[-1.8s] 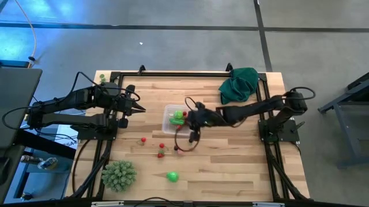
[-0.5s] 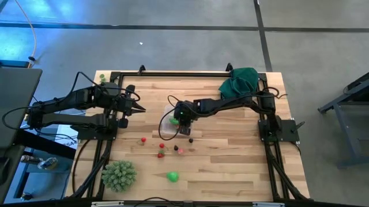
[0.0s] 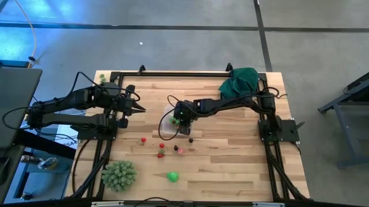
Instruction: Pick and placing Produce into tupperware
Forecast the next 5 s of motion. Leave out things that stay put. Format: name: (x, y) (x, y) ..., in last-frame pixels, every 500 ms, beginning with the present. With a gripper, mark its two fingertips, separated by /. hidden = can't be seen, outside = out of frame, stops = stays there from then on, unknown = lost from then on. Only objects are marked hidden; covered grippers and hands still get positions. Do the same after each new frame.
robot's right gripper: (178, 124)/(179, 119) (177, 125)/(177, 120) (176, 122)/(177, 116) (191, 122)/(192, 116) (201, 120)/(202, 115) (198, 120)/(200, 116) (192, 120)/(194, 116) stops

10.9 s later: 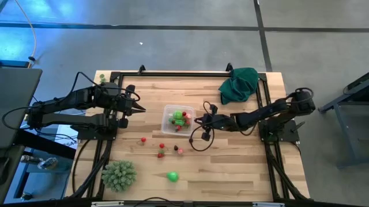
pale green grape: (195, 120) (185, 116) hidden hidden hidden hidden hidden (183, 118) stops
robot's right gripper: (195, 121)/(196, 120) (186, 117)/(187, 115) (180, 118)/(180, 117) (179, 121)/(179, 120) (179, 122)/(179, 118) (181, 121)/(181, 116) (193, 126)/(194, 122) (202, 140)/(204, 136) (196, 145)/(197, 140) (190, 145)/(193, 137) (189, 144)/(193, 137)

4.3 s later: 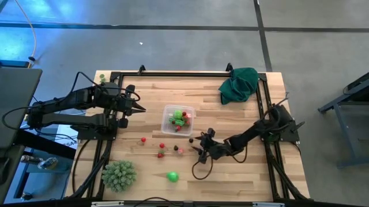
black berry: (191, 140) (191, 140) (191, 140) (191, 140) (191, 140) (191, 140) (193, 140) (195, 139) (199, 133) (197, 123) (184, 117)
robot's right gripper: (192, 147)/(194, 139) (189, 145)/(193, 137) (189, 144)/(192, 136) (188, 143)/(192, 136) (188, 143)/(192, 136) (189, 142)/(191, 136) (190, 141)/(192, 137) (191, 141)/(192, 137) (199, 138)/(200, 134) (197, 122)/(199, 118) (182, 121)/(183, 117)

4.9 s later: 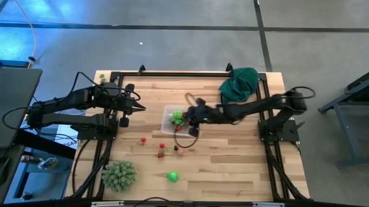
black berry: (184, 117) hidden hidden hidden hidden (186, 130) stops
robot's right gripper: (184, 118)/(185, 114) (180, 129)/(181, 125) (181, 130)/(182, 126) (181, 130)/(182, 124) (182, 125)/(183, 118) (200, 135)/(203, 128) (214, 141)/(218, 135) (198, 137)/(200, 131) (198, 103)/(200, 95) (209, 103)/(210, 96) (212, 107)/(212, 104)

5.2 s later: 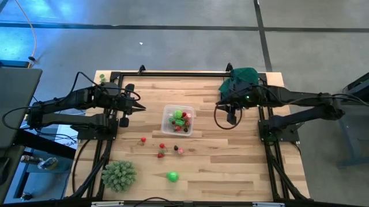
robot's left gripper: (146, 109)/(146, 109) (146, 109)/(146, 109) (146, 109)/(146, 109) (146, 106)/(146, 106) (147, 103)/(147, 103) (147, 104)/(147, 104) (146, 115)/(146, 115) (141, 127)/(141, 127) (141, 138)/(141, 138) stops

